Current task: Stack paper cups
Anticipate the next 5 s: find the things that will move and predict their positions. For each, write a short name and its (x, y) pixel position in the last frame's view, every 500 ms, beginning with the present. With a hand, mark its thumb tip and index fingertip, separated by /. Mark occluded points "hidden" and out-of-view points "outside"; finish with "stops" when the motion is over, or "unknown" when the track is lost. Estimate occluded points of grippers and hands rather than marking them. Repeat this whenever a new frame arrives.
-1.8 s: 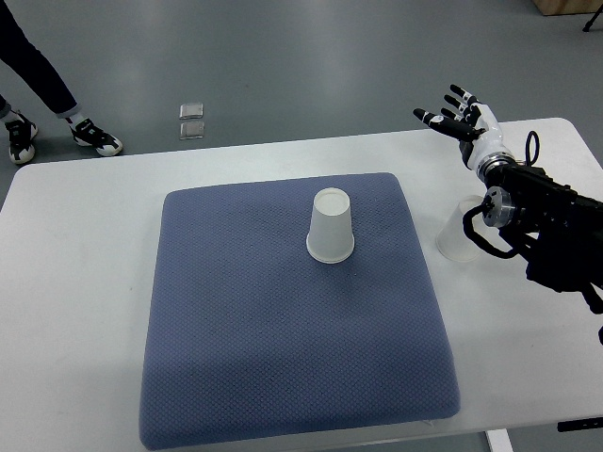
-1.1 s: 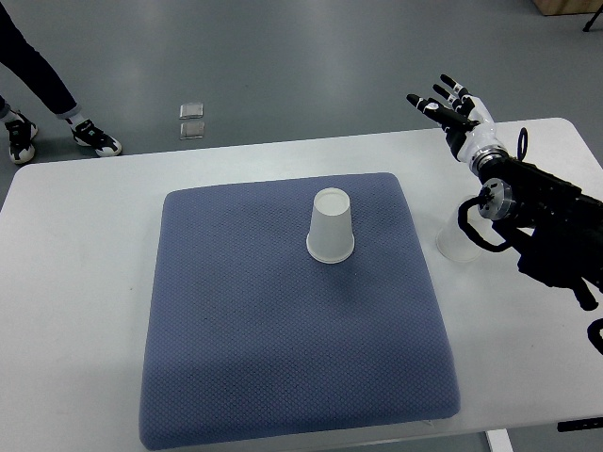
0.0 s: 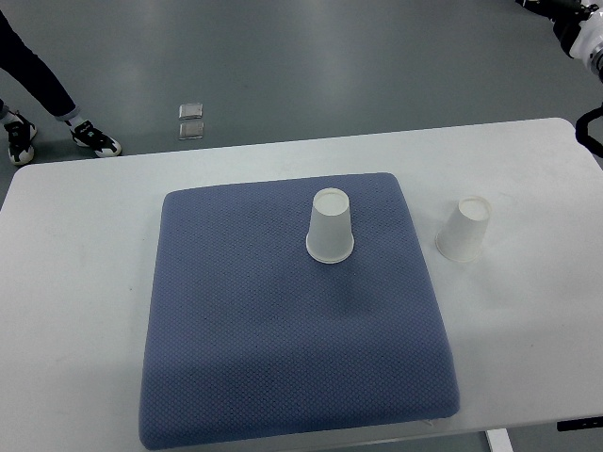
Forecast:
white paper cup: (464, 230) (464, 230) (464, 230) (464, 230) (464, 230) (464, 230) (464, 230) (465, 232) (465, 220) (452, 180) (422, 150)
black and white robot hand: (516, 1)/(542, 0) (515, 45)/(501, 20) (525, 165)/(483, 109) (507, 201)/(455, 155) (496, 230)/(438, 192) (489, 236)/(435, 199) (486, 240)/(435, 207) (481, 239)/(443, 216) (477, 226)/(447, 209) (465, 186)/(433, 169) (437, 154)/(401, 140)

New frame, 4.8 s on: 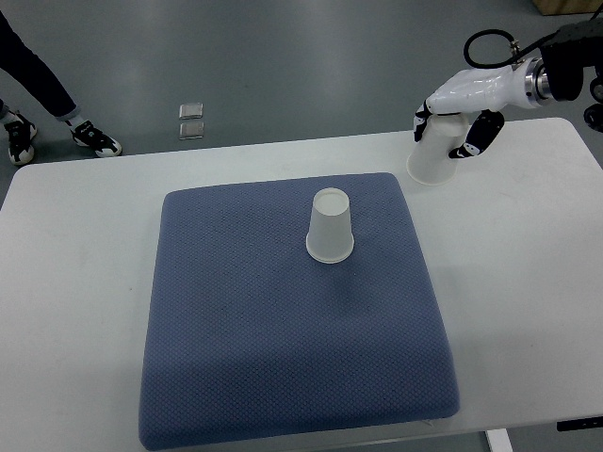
white paper cup: (437, 150) (399, 150) (354, 165) (327, 178) (325, 183) (328, 200) (330, 223) stops
black and white robot hand: (450, 155)/(416, 139) (417, 153)/(378, 140) (370, 167)/(329, 157) (341, 181)/(301, 172) (341, 188)/(297, 176) (348, 194)/(292, 175) (360, 179)/(303, 146) (377, 131)/(340, 76) (380, 101)/(375, 42) (396, 87)/(420, 45) (419, 81)/(450, 56)

